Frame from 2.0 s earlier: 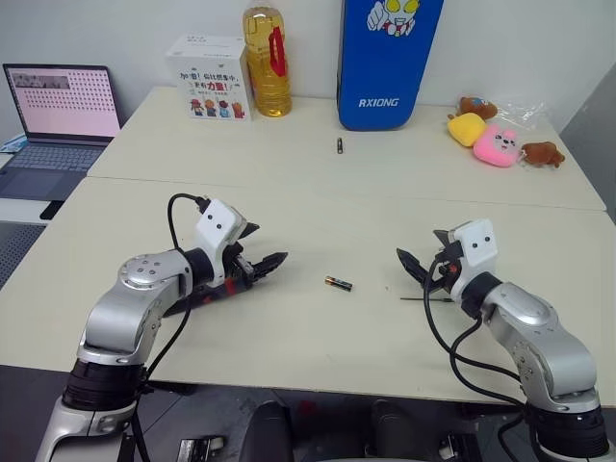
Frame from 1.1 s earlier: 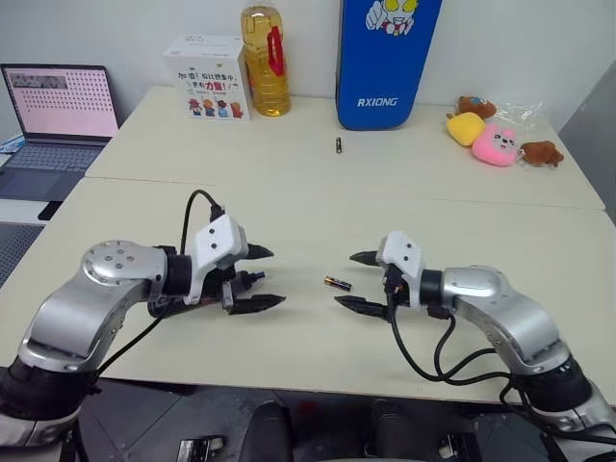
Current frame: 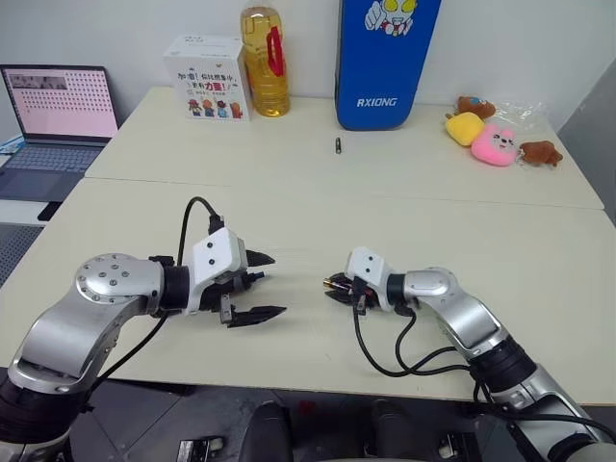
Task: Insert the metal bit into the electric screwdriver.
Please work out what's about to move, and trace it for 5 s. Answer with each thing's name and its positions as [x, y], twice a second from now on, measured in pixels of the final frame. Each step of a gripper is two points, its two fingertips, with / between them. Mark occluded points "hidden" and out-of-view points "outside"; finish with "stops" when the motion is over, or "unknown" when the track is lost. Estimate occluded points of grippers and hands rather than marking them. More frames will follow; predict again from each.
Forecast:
black and gold battery: [337, 285] [383, 196] hidden [420, 197] hidden [408, 201] [402, 201] [403, 201] [440, 194] hidden hidden
left gripper: [275, 261]/[287, 308] [305, 213]/[320, 259] [324, 180]/[347, 222] [321, 184]/[345, 224] [322, 180]/[346, 220] [319, 177]/[342, 218] [322, 177]/[345, 218] [318, 179]/[340, 220] stops
right gripper: [327, 279]/[324, 293] [377, 191]/[373, 199] [419, 172]/[408, 177] [421, 189]/[407, 193] [436, 184]/[403, 191] [436, 174]/[402, 181] [420, 193]/[390, 203] [408, 197]/[397, 203] [446, 192]/[433, 196] [463, 197]/[452, 200] [468, 199]/[456, 196]

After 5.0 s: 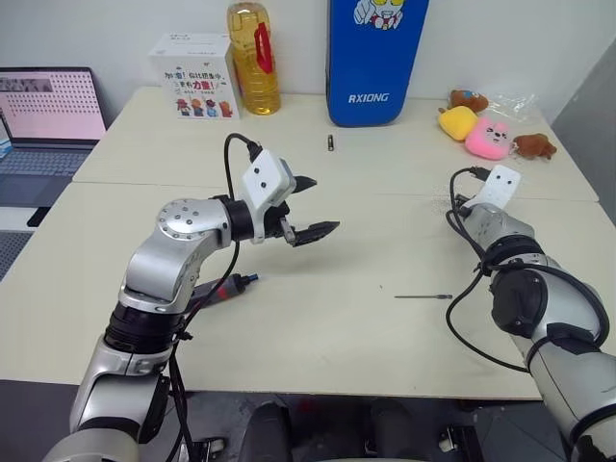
black and gold battery: hidden [449, 201] [449, 201] [451, 202] [456, 203] [458, 205] [458, 205] [464, 208] hidden hidden hidden
black and red electric screwdriver: [197, 297] [197, 297] [197, 297] [198, 297] [202, 294] [205, 291] [206, 286] [275, 227] [336, 213] [320, 234] [316, 238]
left gripper: [318, 183]/[340, 222] [319, 183]/[341, 223] [289, 180]/[313, 219] [235, 236]/[241, 281] [236, 261]/[239, 300] [239, 270]/[244, 302] [245, 275]/[246, 293] [299, 201]/[307, 214] [341, 179]/[357, 193] [322, 204]/[339, 218] [319, 208]/[335, 223]
right gripper: [468, 199]/[456, 196] [472, 200]/[450, 194] [493, 171]/[445, 170] [404, 241]/[385, 275] [358, 281]/[348, 333] [356, 282]/[344, 335] [355, 278]/[342, 331] [395, 218]/[371, 253] [409, 173]/[376, 190] [407, 180]/[377, 199] [414, 214]/[396, 242]

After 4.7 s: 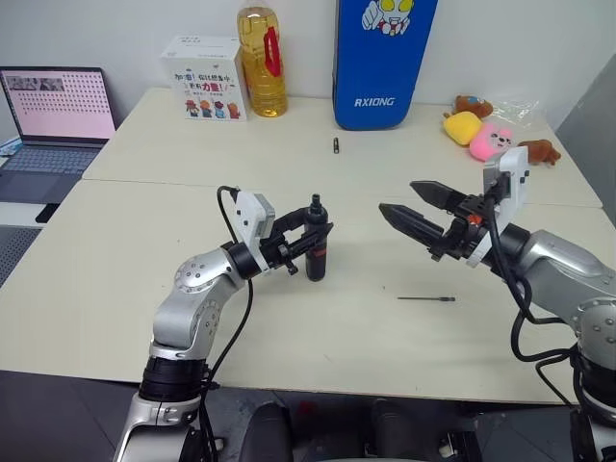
black and red electric screwdriver: [316, 239] [317, 238] [317, 238] [316, 238] [316, 238] [320, 225] [334, 202] [355, 213] stops
long metal bit: [426, 298] [426, 298] [426, 298] [423, 301] [420, 304] [408, 237] [383, 102] [370, 104] [366, 114] [367, 121] [368, 128]
left gripper: [318, 209]/[334, 223] [319, 207]/[335, 222] [320, 206]/[335, 221] [319, 206]/[334, 220] [318, 205]/[333, 219] [322, 192]/[338, 205] [335, 169]/[351, 182] [358, 183]/[373, 194] stops
right gripper: [410, 183]/[379, 205] [416, 235]/[408, 267] [419, 274]/[427, 314] [417, 284]/[421, 311] [415, 294]/[415, 308] [405, 232]/[402, 238] [385, 97]/[379, 102] [372, 101]/[366, 106] [368, 111]/[363, 115] [369, 118]/[363, 123] [370, 125]/[364, 130]

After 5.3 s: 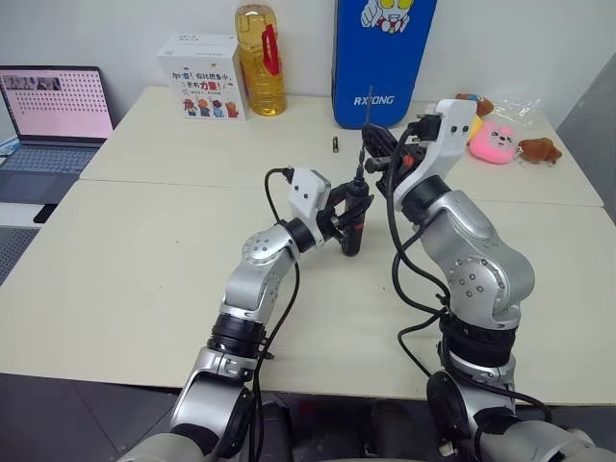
black and red electric screwdriver: [355, 213] [356, 216] [356, 219] [357, 231] stops
long metal bit: [366, 128] [363, 131] [368, 132] [374, 135] [370, 146] [369, 146] [370, 147] [370, 149] [370, 152] stops
left gripper: [358, 183]/[373, 194] [359, 186]/[375, 198] [361, 190]/[376, 203] [364, 199]/[377, 217] stops
right gripper: [368, 125]/[362, 130] [365, 126]/[359, 131] [369, 128]/[364, 132] [375, 132]/[371, 137] [372, 141]/[366, 145] [371, 144]/[365, 147] [372, 145]/[366, 149] [372, 150]/[366, 154] [372, 155]/[366, 160] [370, 162]/[364, 166] [372, 167]/[366, 171]

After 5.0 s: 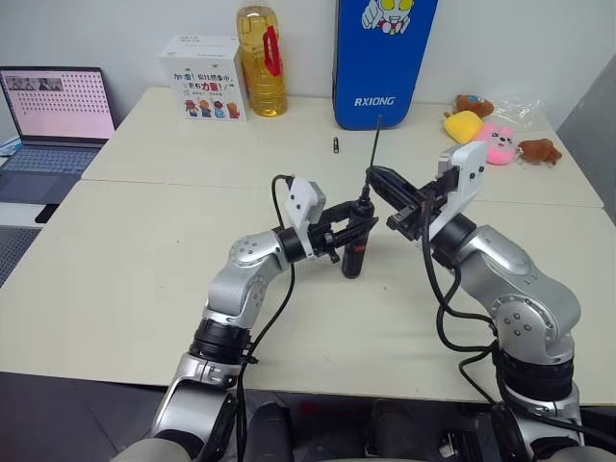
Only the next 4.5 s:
black and red electric screwdriver: [359, 233] [361, 233] [360, 230] [359, 226] [357, 222] [355, 218] [346, 210] [310, 190] [289, 221] [269, 246]
long metal bit: [372, 155] [377, 154] [380, 153] [382, 151] [384, 149] [379, 150] [376, 143] [360, 129] [348, 196] [338, 249]
left gripper: [365, 202]/[378, 218] [368, 201]/[382, 217] [369, 198]/[383, 213] [367, 195]/[382, 209] [365, 191]/[380, 205] [363, 188]/[378, 203] [356, 181]/[370, 197] [328, 161]/[340, 184] [319, 197]/[324, 226] [298, 209]/[295, 246]
right gripper: [372, 167]/[366, 171] [376, 166]/[371, 171] [379, 164]/[374, 169] [380, 162]/[375, 167] [381, 159]/[375, 165] [374, 165]/[369, 171] [382, 165]/[375, 172] [430, 154]/[411, 168] [416, 208]/[395, 236] [405, 251]/[384, 290]

